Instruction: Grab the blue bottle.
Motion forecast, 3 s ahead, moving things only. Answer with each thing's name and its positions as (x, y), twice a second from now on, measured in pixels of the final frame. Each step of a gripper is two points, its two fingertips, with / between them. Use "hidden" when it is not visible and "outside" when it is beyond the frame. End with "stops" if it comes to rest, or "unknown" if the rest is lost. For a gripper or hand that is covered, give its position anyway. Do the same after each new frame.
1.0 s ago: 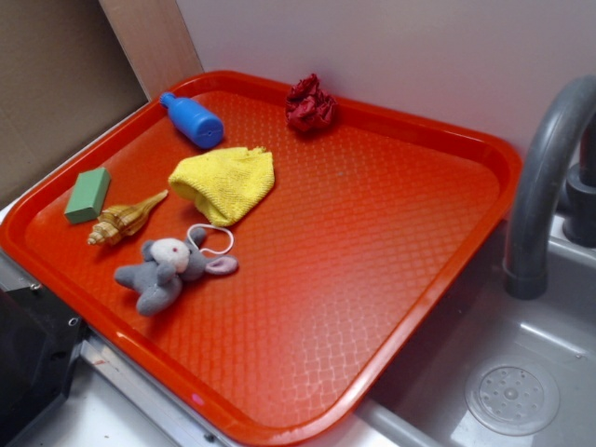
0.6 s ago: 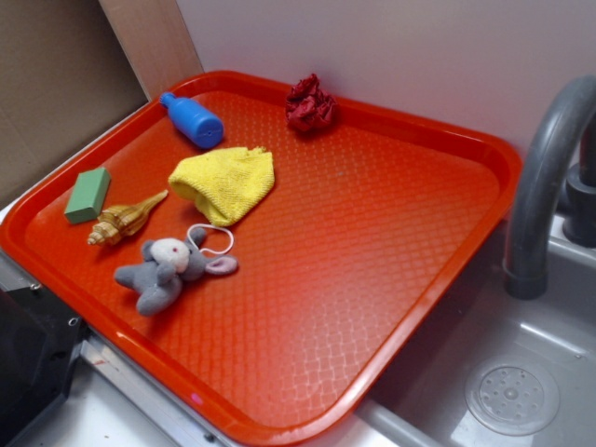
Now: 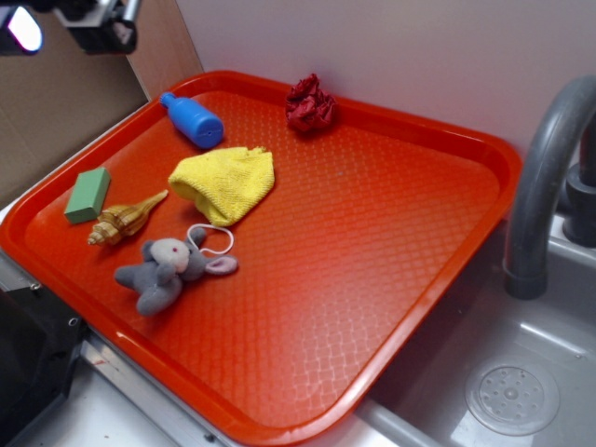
blue bottle: (194, 120) (194, 120) (194, 120) (189, 122) (180, 105) (171, 84) (165, 72)
robot's right gripper: (40, 38)/(115, 37) (108, 77)/(178, 62) (164, 103)/(224, 86) (173, 129)/(226, 111) (174, 137)/(219, 128) (182, 92)/(226, 108) (121, 19)/(161, 41)

